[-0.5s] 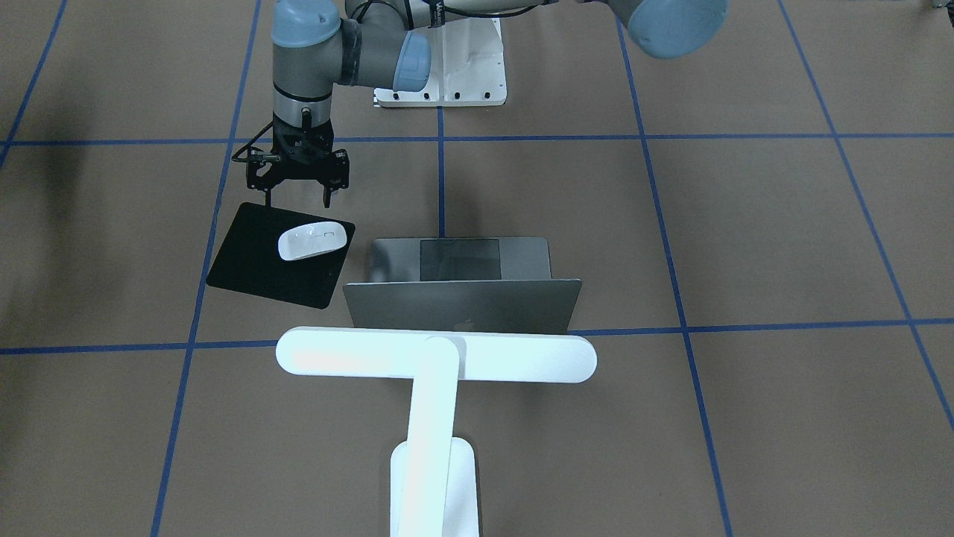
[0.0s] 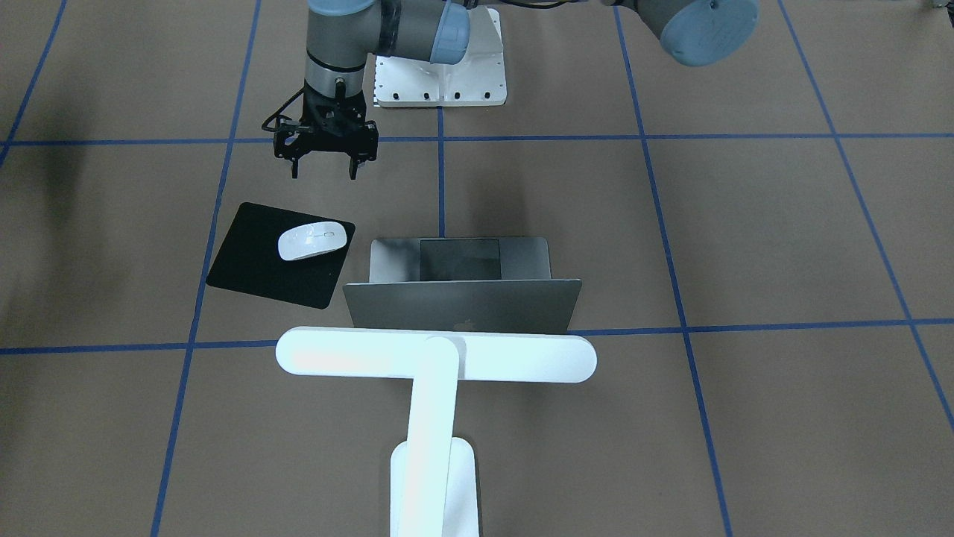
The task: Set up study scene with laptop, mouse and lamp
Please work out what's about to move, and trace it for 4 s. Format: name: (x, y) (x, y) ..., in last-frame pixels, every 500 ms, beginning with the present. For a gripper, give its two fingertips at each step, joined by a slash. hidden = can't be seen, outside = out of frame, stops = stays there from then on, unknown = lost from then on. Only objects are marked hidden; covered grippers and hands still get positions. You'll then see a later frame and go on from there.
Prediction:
robot's left gripper: (351, 179)/(298, 177) (428, 144)/(376, 139) (500, 139)/(447, 135) (564, 149)/(512, 146) (642, 169)/(589, 168) (743, 186)/(687, 183) (834, 201)/(775, 196) (918, 212)/(855, 205) outside/(944, 204)

